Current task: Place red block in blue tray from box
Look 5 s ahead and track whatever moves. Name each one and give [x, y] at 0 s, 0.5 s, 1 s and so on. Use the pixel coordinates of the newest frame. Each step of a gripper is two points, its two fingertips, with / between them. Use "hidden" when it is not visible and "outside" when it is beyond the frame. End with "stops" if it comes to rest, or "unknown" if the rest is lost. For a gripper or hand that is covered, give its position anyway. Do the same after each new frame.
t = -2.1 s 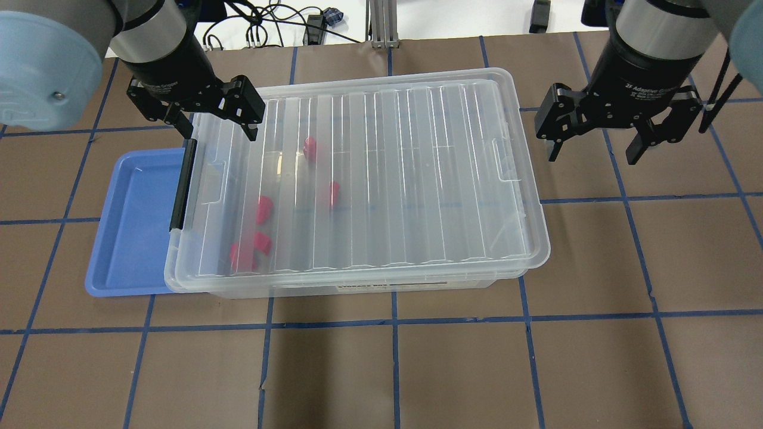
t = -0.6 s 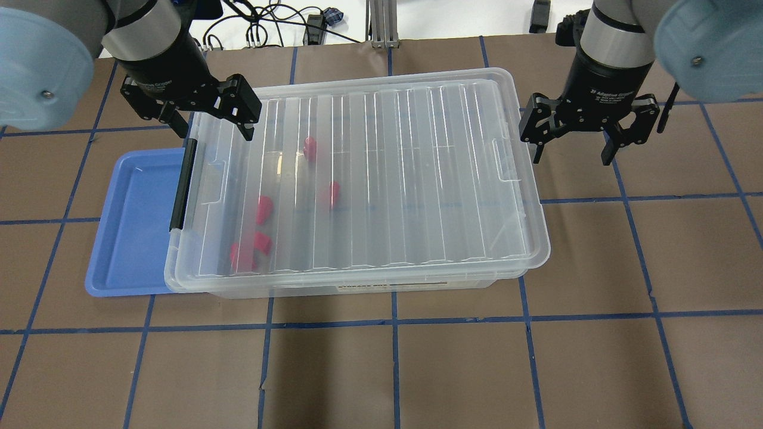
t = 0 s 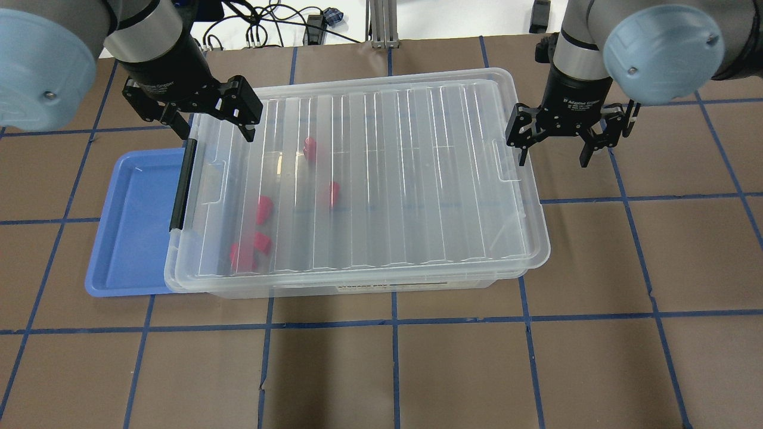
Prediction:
clear plastic box lid: [358, 176] [358, 176] [359, 176] [386, 174] [415, 171] [441, 170] [467, 169] [480, 169] [490, 169] stops
robot's left gripper: [190, 135]/[250, 136] [191, 134]/[250, 136] [189, 132]/[249, 133] [190, 128]/[249, 129] [187, 144]/[248, 146] [182, 172]/[243, 173] [192, 144]/[251, 145] [204, 153]/[259, 155] [216, 158]/[266, 163] [236, 179]/[280, 187] [244, 192]/[286, 201]
robot's right gripper: [523, 162]/[580, 163] [517, 155]/[569, 156] [518, 155]/[570, 155] [540, 154]/[592, 151] [569, 148]/[622, 145] [596, 146]/[650, 139] [627, 145]/[681, 135] [638, 143]/[693, 132] [654, 144]/[709, 133] [656, 137]/[713, 126] [669, 125]/[734, 115]

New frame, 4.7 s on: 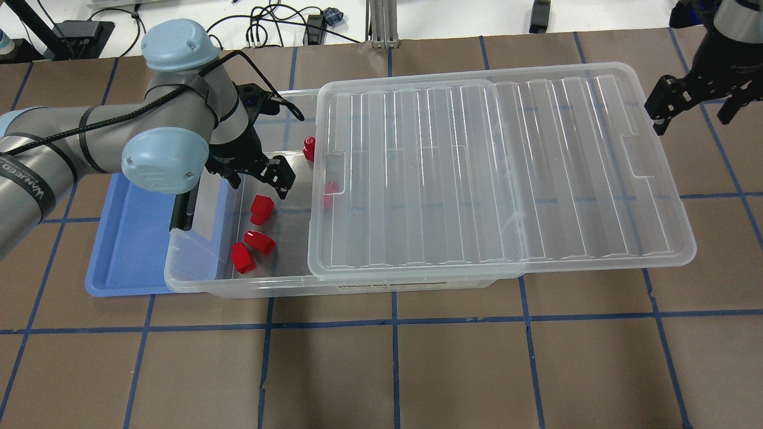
red block: [262, 210] [262, 210] [262, 210] [262, 210] [262, 210] [262, 210] [266, 212] [264, 205] [256, 190] [249, 176] [219, 181]
robot's left gripper: [240, 185]/[283, 194] [245, 194]/[286, 203] [242, 198]/[283, 205] [246, 202]/[286, 208] [251, 205]/[289, 211] [251, 206]/[289, 213] [258, 209]/[284, 213] [264, 206]/[278, 208] [261, 192]/[276, 194] [249, 175]/[266, 176] [202, 161]/[220, 159]
robot's right gripper: [660, 130]/[720, 120] [667, 130]/[735, 121] [664, 135]/[731, 125] [666, 133]/[734, 124] [670, 135]/[739, 127] [672, 137]/[741, 129] [673, 138]/[743, 130] [677, 139]/[748, 130] stops

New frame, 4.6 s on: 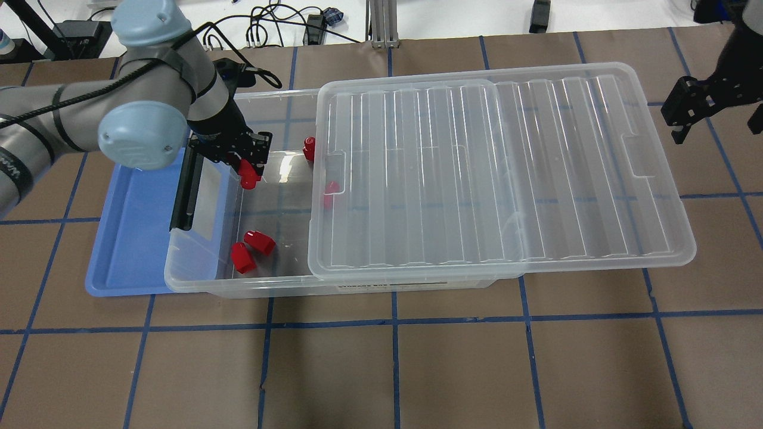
red block: [248, 174] [214, 183] [179, 192] [145, 201] [148, 205] [154, 210] [159, 214] stops
robot's left gripper: [244, 171]/[261, 172] [191, 162]/[208, 160] [132, 179]/[147, 177] [138, 199]/[151, 198] [143, 208]/[161, 208] [107, 181]/[147, 178] [146, 135]/[198, 137] [180, 108]/[241, 113] [202, 112]/[260, 114] [167, 132]/[230, 138] [148, 138]/[214, 142]
robot's right gripper: [679, 139]/[749, 130] [680, 137]/[751, 128] [680, 135]/[751, 126] [677, 136]/[748, 128] [673, 140]/[742, 133] [671, 138]/[740, 130] [667, 146]/[733, 140] [690, 149]/[754, 145] [685, 156]/[746, 152] [678, 160]/[737, 157] [667, 162]/[724, 160]

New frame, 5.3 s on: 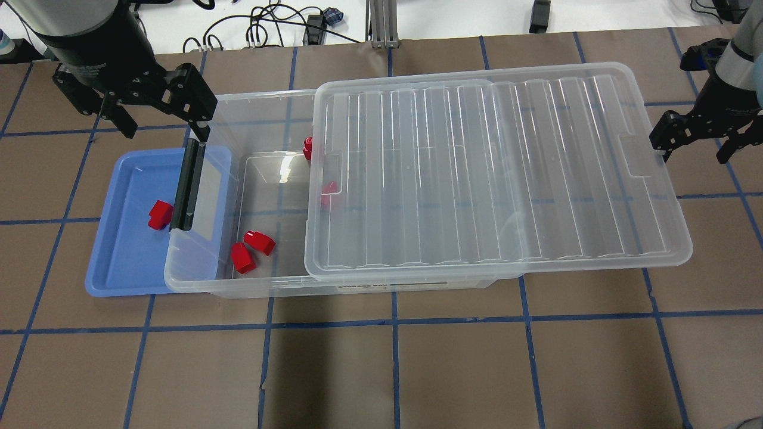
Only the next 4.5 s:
clear plastic box lid: [489, 169] [458, 170] [427, 172] [398, 173] [379, 175] [372, 176] [365, 176] stops
robot's left gripper: [137, 133]/[204, 136] [133, 130]/[201, 133] [129, 126]/[197, 129] [137, 128]/[204, 130] [149, 148]/[212, 150] [154, 160]/[216, 162] [156, 142]/[218, 145] stops
robot's right gripper: [661, 161]/[718, 159] [639, 160]/[694, 158] [606, 158]/[661, 158] [568, 158]/[622, 161] [552, 160]/[605, 164] [546, 160]/[599, 165] [540, 158]/[593, 164] [537, 155]/[590, 162] [558, 126]/[618, 134] [557, 138]/[624, 145]

